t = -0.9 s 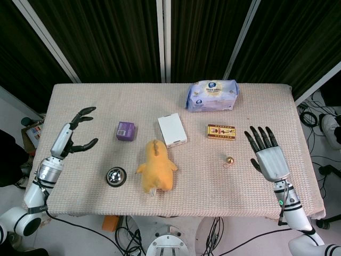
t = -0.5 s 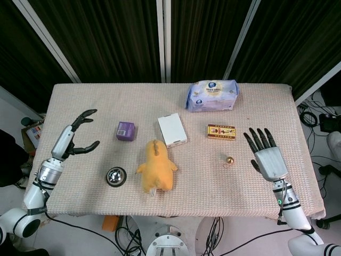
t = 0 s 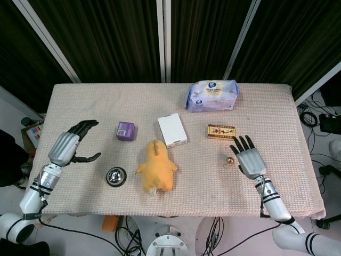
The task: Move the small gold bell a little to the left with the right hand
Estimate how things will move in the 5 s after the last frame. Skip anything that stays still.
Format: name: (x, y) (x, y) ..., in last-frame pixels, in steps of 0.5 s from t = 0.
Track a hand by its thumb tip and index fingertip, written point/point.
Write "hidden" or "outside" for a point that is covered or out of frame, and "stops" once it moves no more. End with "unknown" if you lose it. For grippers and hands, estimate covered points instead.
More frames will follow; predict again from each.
small gold bell: (230, 160) (230, 160) (230, 160) (230, 160) (230, 160) (230, 160) (230, 158) (237, 149) (238, 152) (239, 158) (238, 161)
left robot hand: (101, 153)/(99, 122) (94, 156)/(91, 126) stops
right robot hand: (239, 166)/(231, 146) (231, 161)/(227, 150) (231, 159)/(229, 154) (231, 159)/(230, 155) (231, 159)/(230, 155) (231, 159)/(230, 155) (231, 157)/(230, 153) (238, 150)/(236, 146) (241, 152)/(240, 147) (240, 157)/(239, 153) (239, 161)/(237, 157)

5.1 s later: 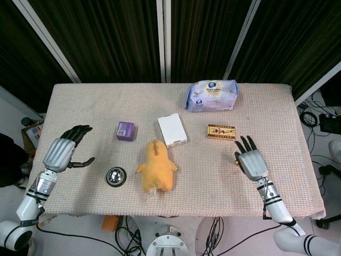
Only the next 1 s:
right robot hand: (239, 162)/(237, 158) (239, 165)/(236, 157) (247, 173)/(236, 144)

